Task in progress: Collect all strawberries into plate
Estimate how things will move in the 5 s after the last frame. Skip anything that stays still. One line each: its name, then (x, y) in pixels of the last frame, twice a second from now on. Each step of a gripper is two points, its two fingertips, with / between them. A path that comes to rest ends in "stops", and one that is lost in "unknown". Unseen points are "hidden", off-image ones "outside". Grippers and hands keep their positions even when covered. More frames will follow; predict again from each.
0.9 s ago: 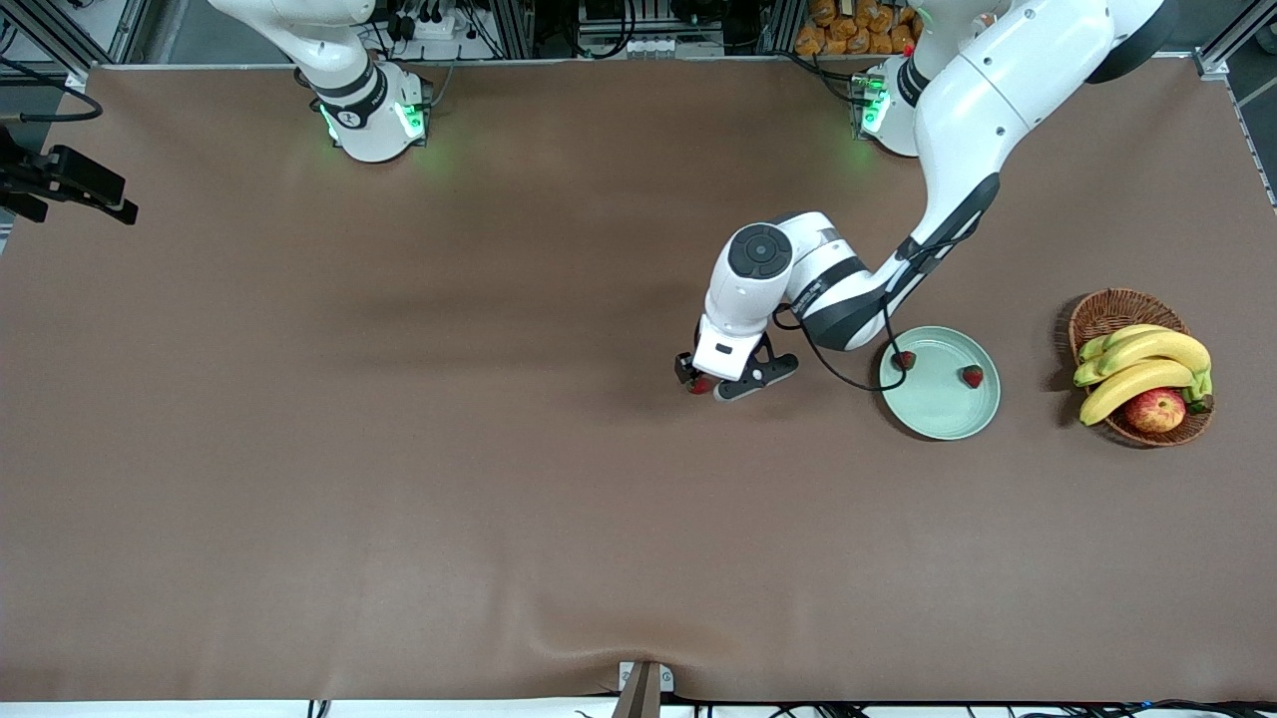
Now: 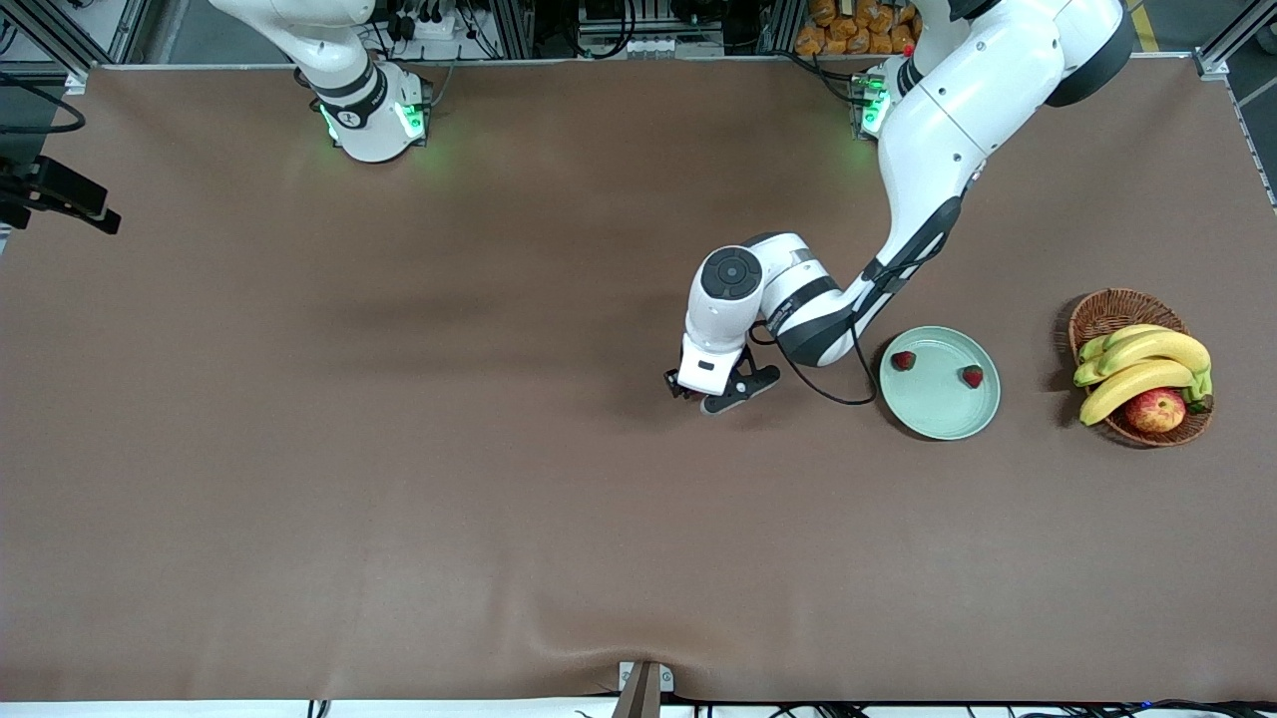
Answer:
small red strawberry: hidden hidden hidden hidden (742, 417) hidden hidden hidden hidden (894, 383) (895, 384)
robot's left gripper: (685, 394)/(716, 378) (679, 393)/(708, 378) (683, 393)/(705, 381) (690, 402)/(706, 394) (726, 426)/(744, 415) (814, 423)/(833, 412) (917, 401)/(939, 393) (965, 377)/(988, 372) (953, 390)/(982, 382) (956, 406)/(1014, 390) (989, 378)/(1059, 361)

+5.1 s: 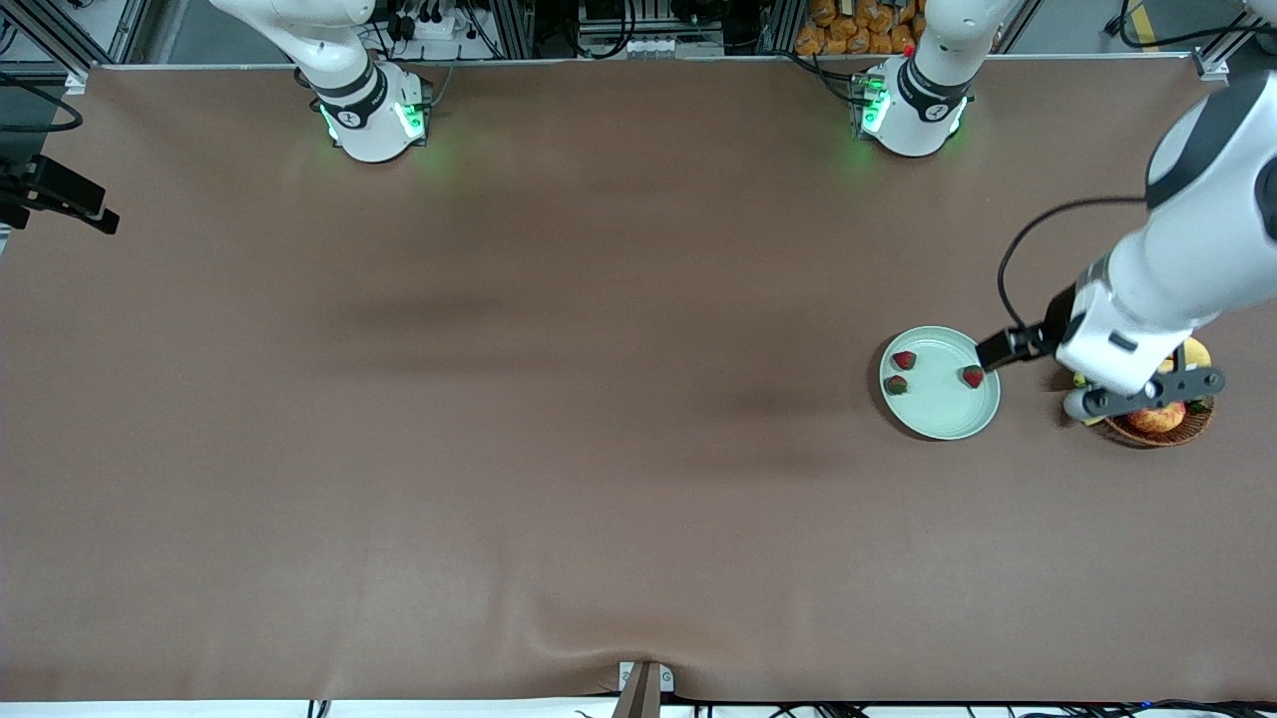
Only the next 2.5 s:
robot's left gripper: (988, 366)/(1061, 350) (984, 318)/(1065, 305) (994, 311)/(1075, 296) (993, 301)/(1073, 281) (1062, 251)/(1142, 227) (1069, 229)/(1147, 205)

